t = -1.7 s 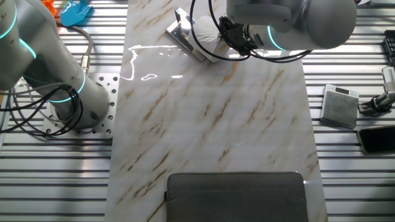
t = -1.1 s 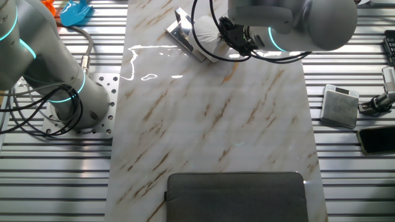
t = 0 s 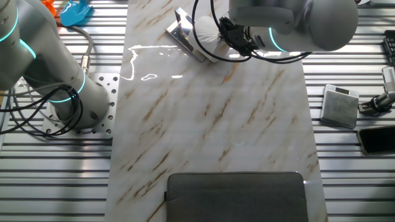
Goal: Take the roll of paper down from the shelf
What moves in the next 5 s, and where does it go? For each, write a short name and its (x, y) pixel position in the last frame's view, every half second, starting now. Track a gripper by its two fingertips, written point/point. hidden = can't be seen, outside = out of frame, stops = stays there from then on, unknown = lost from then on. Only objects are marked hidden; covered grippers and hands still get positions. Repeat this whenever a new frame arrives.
white toilet paper roll: (209, 39) (209, 39) (209, 39) (206, 38) (203, 37) (201, 35) (199, 33) (198, 32) (197, 30) (195, 29) (194, 27)
gripper: (220, 36)/(221, 37) (220, 35)/(221, 37) (220, 35)/(221, 37) (216, 35)/(217, 36) (215, 35)/(215, 36) (213, 34)/(213, 35) (210, 32)/(211, 34) (208, 31)/(209, 32) (206, 28)/(207, 30) (205, 27)/(205, 28) (203, 25)/(204, 27)

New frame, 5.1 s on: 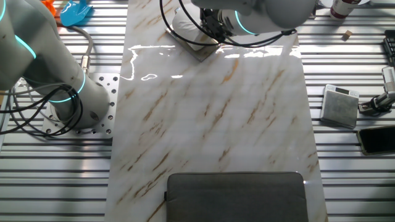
gripper: (203, 25)/(203, 26) (201, 22)/(202, 23) (200, 21)/(200, 23) (199, 21)/(200, 22) (200, 21)/(200, 22) (200, 20)/(200, 22) (197, 12)/(206, 26) (195, 8)/(209, 30) (200, 10)/(214, 31) (216, 21)/(229, 36) (233, 35)/(243, 45)

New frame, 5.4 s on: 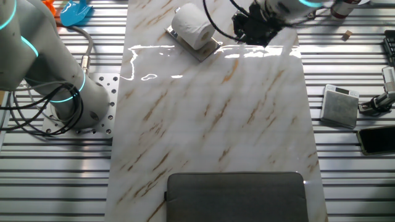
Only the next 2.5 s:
gripper: (236, 39)/(240, 42) (239, 41)/(239, 41) (242, 58)/(242, 58) (249, 75)/(249, 75) (250, 77)/(250, 77) (259, 96)/(259, 96)

